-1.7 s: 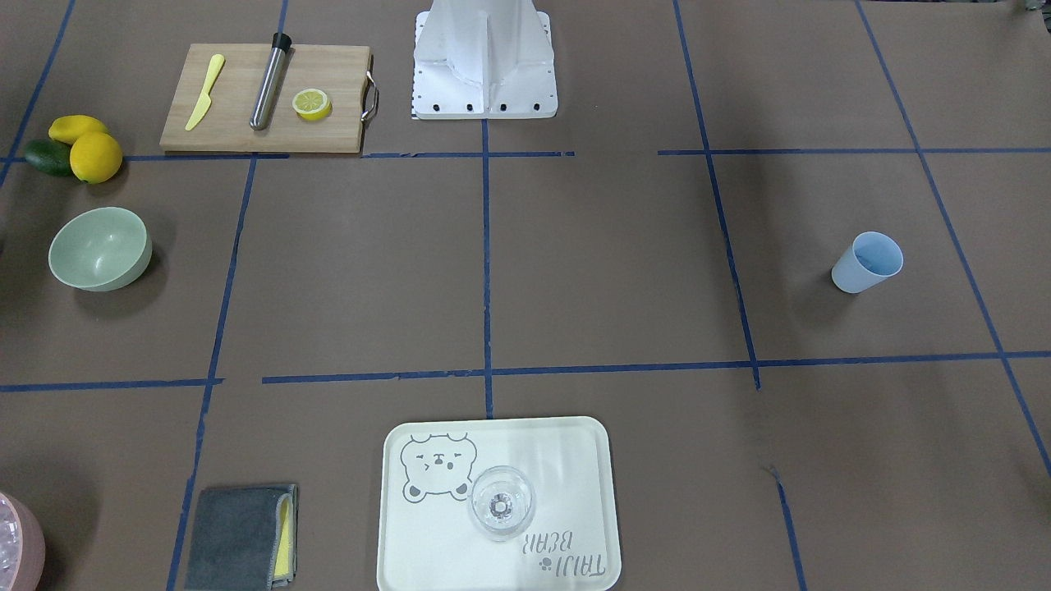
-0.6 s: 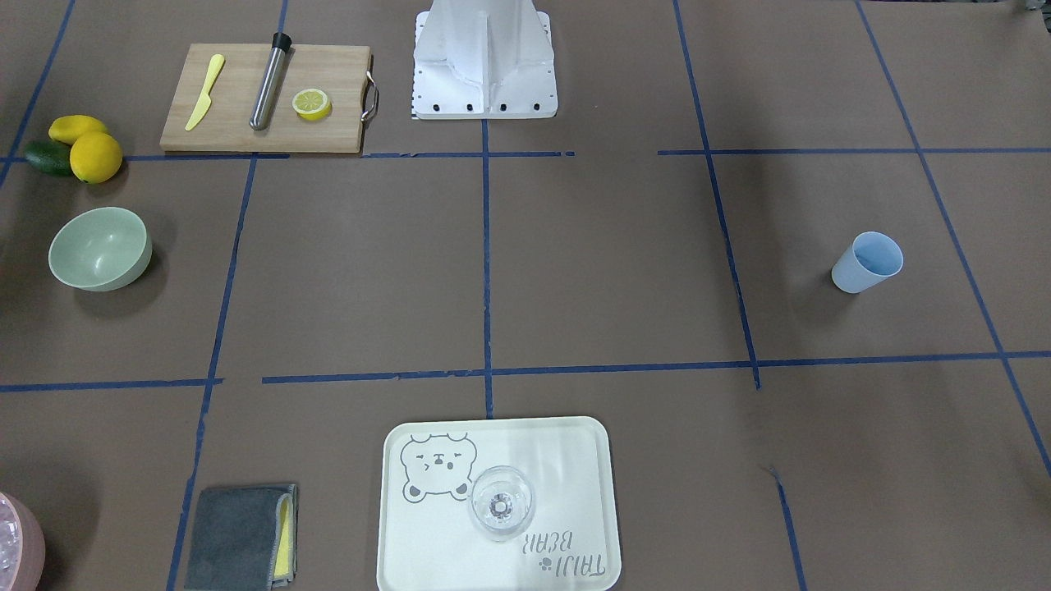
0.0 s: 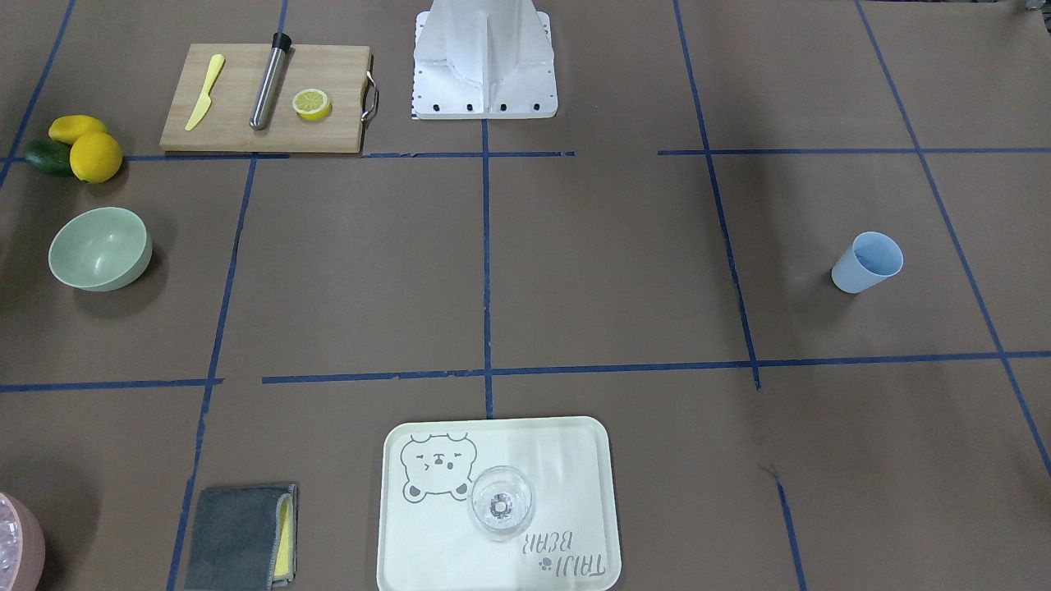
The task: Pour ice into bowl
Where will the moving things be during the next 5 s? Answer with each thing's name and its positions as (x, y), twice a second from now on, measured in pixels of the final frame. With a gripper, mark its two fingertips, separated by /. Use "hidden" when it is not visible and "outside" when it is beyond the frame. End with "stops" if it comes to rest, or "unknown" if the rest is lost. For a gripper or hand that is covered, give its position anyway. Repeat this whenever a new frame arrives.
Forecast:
green bowl: (100, 250) (100, 250) (100, 250) (100, 250) (100, 250) (112, 252) (148, 260) (247, 263) (377, 264) (439, 262) (497, 259)
robot's right gripper: outside outside (26, 253)/outside (71, 233)/(11, 243) (88, 238)/(35, 247) (72, 249)/(58, 252) (97, 262)/(94, 262) (203, 274)/(200, 275) (336, 267)/(334, 267) (385, 254)/(382, 254) (460, 260)/(457, 260)

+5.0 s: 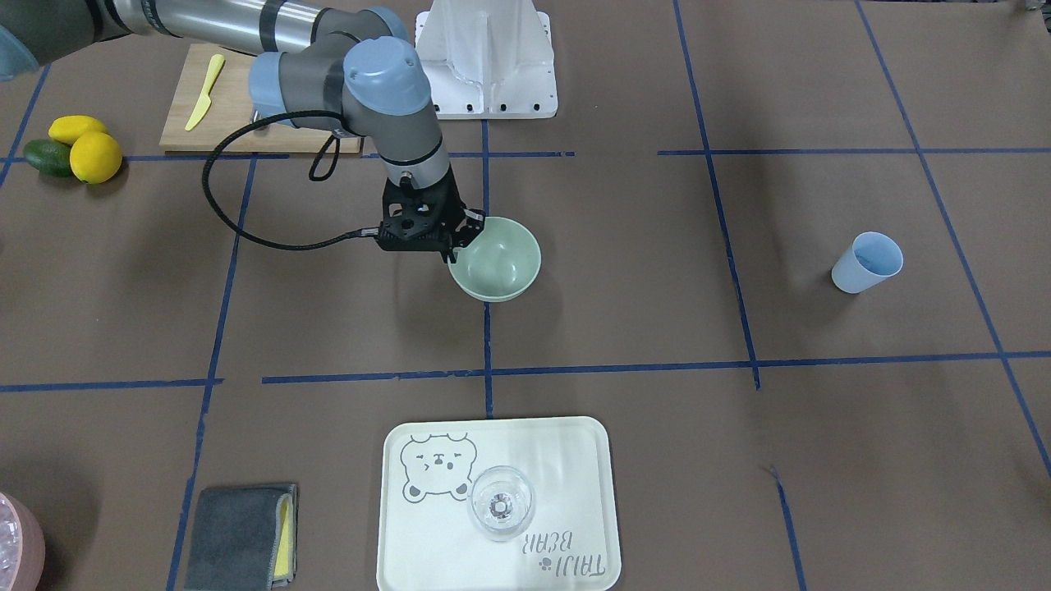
green bowl: (494, 259) (519, 257) (544, 255) (569, 253) stops
robot's left gripper: outside outside outside outside outside outside outside (1032, 252)/(966, 231) (931, 242)/(875, 231) (926, 227)/(869, 221) (907, 227)/(852, 223)
robot's right gripper: (452, 259)/(449, 259) (514, 253)/(511, 253) (532, 249)/(528, 249) (546, 255)/(503, 257) (423, 285)/(355, 295) (165, 322)/(85, 344) outside outside stops

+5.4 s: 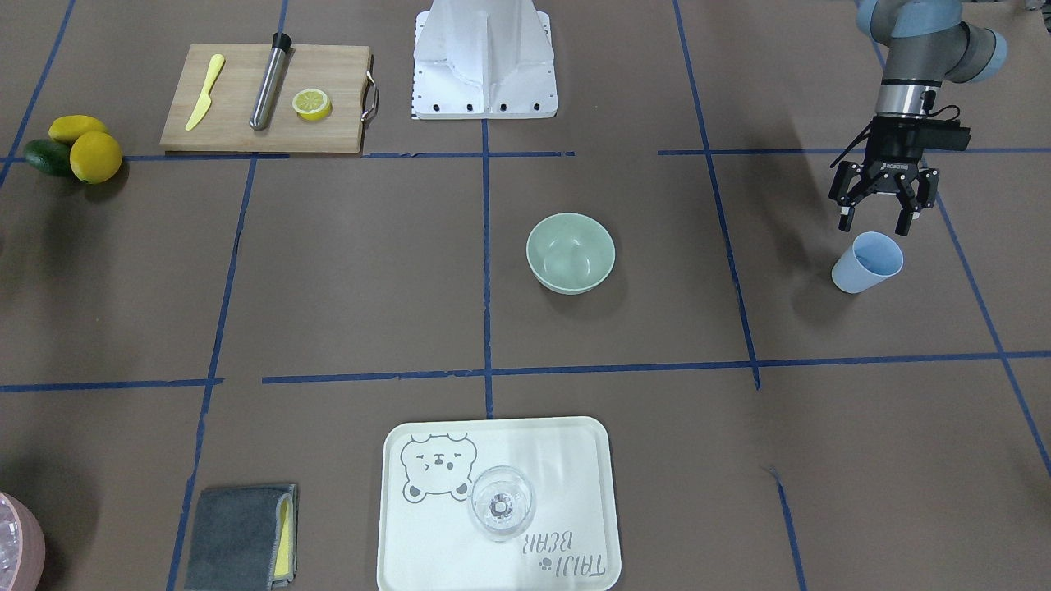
light blue cup: (867, 263) (867, 263) (867, 263) (867, 263) (868, 264) (869, 267) (867, 269) (853, 270) (839, 271) (802, 281) (752, 283)
pile of ice cubes: hidden hidden hidden hidden hidden hidden hidden hidden (834, 277) (800, 287) (751, 288)
robot's left gripper: (899, 236)/(845, 232) (888, 248)/(835, 244) (876, 261)/(824, 257) (885, 266)/(833, 264) (887, 273)/(834, 271) (886, 282)/(836, 281) (882, 286)/(844, 283) (879, 280)/(840, 274) (868, 288)/(821, 279) (814, 312)/(765, 302) (786, 311)/(735, 305)

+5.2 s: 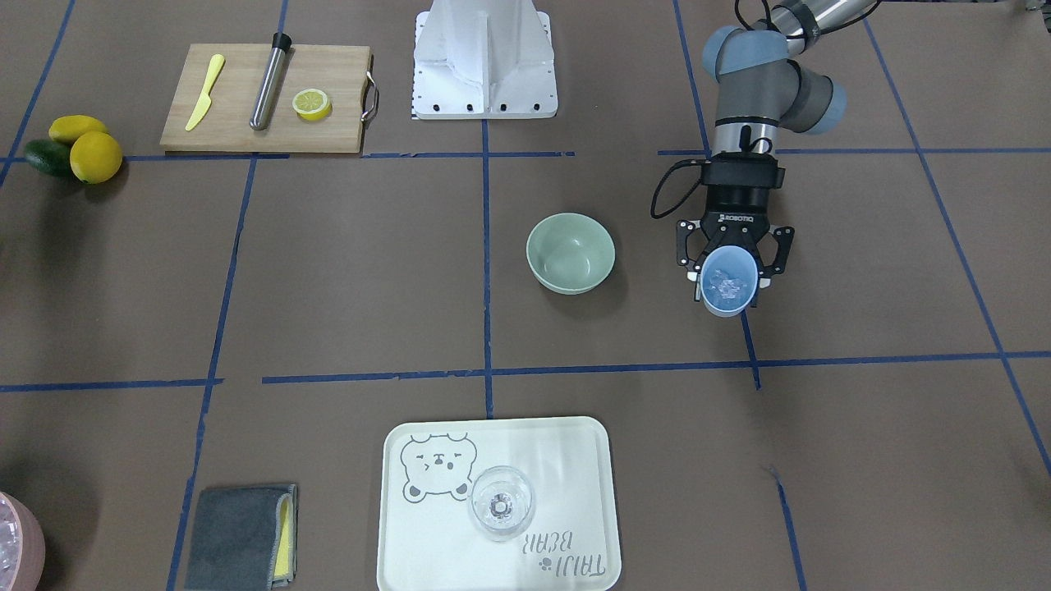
light blue cup: (728, 281) (701, 265) (674, 249) (660, 242) (650, 236) (639, 230) (636, 227) stops
pile of ice cubes: (728, 286) hidden hidden hidden hidden hidden (567, 261) (568, 258) (569, 254) (569, 257) (567, 263)
robot's left gripper: (753, 306)/(703, 301) (707, 287)/(661, 286) (693, 264)/(657, 271) (682, 252)/(659, 264) (651, 244)/(638, 257) (644, 237)/(639, 252) (640, 234)/(640, 249) (639, 234)/(641, 249) (636, 231)/(644, 246) stops

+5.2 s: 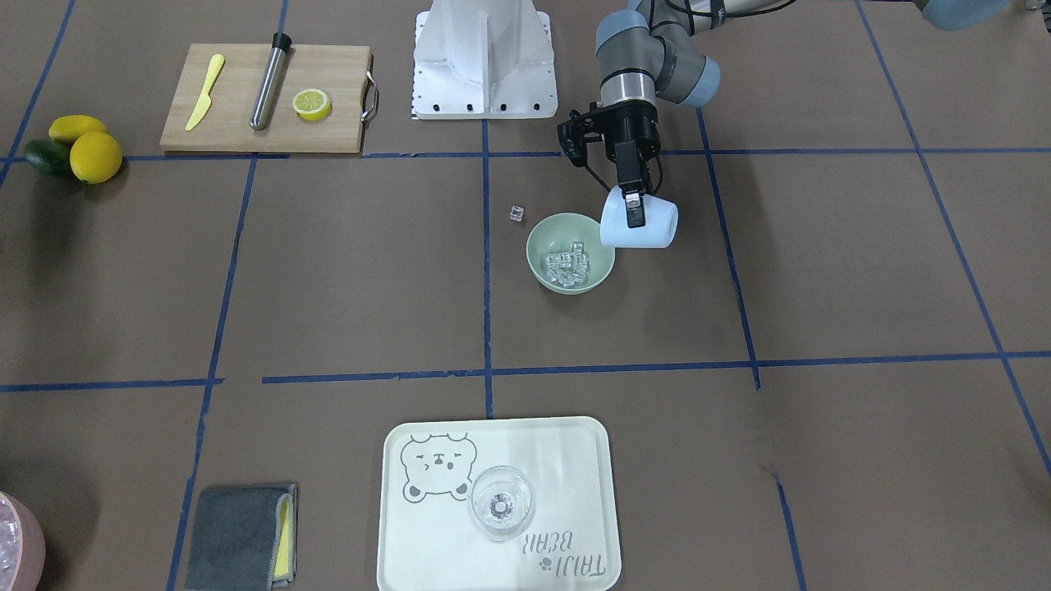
light blue cup: (639, 220) (650, 206) (647, 195) (637, 187) (634, 183) (666, 200) (698, 217) (818, 239) (896, 253) (927, 260) (908, 261)
robot's left gripper: (638, 226)/(647, 243) (654, 209)/(650, 231) (666, 195)/(646, 218) (656, 194)/(616, 205) (654, 203)/(605, 197) (669, 213)/(620, 205) (710, 241)/(663, 228) (845, 271)/(796, 263) (920, 271)/(877, 268) (952, 278)/(914, 280) (936, 280)/(898, 282)

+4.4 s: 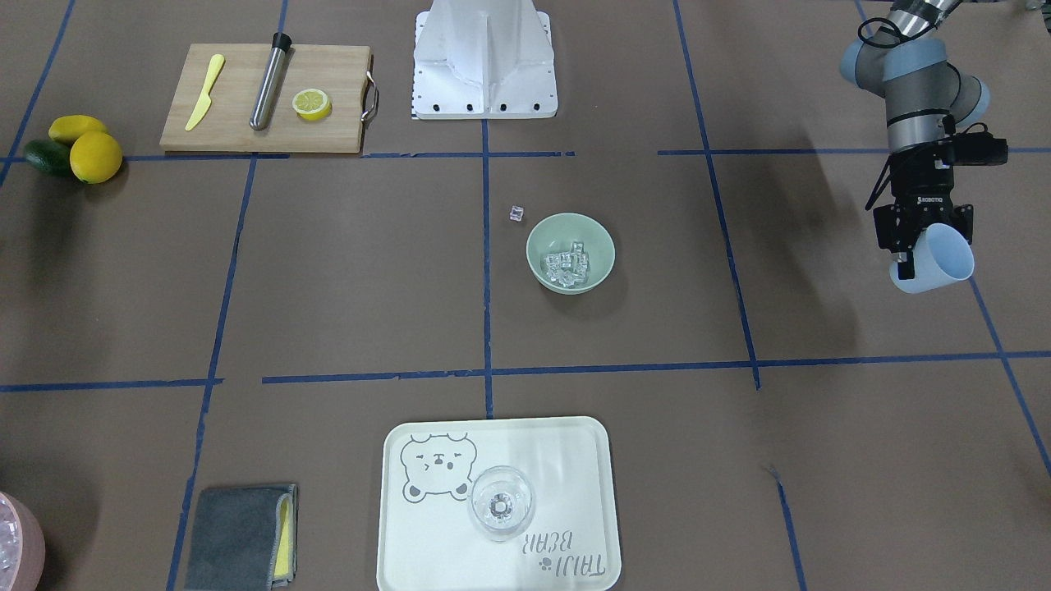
light blue cup: (931, 259) (911, 261) (892, 263) (884, 264) stops
robot's left gripper: (948, 278)/(909, 279) (945, 280)/(908, 282) (907, 281)/(870, 282) (898, 282)/(861, 283) (901, 276)/(850, 277) (909, 264)/(857, 264) (921, 239)/(860, 235) (985, 253)/(912, 243) outside/(1047, 263) outside outside
robot's right gripper: outside outside outside outside outside outside outside outside outside (48, 253)/outside (269, 219)/(203, 246)

